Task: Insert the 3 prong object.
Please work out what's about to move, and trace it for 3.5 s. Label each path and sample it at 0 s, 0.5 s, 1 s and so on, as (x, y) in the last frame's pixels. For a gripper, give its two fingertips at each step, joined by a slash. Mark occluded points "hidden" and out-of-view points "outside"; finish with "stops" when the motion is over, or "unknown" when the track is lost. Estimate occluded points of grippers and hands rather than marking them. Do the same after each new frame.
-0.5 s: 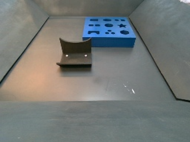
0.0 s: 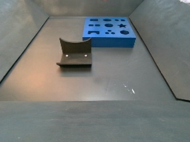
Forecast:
red three-prong peg: hidden hidden hidden (110, 17) (111, 19) (112, 20) (111, 23) (111, 27)
robot gripper: outside outside outside (103, 16)/(118, 19) (104, 18)/(119, 20) (104, 20)/(120, 22) (104, 23)/(119, 25) (105, 28)/(118, 30)

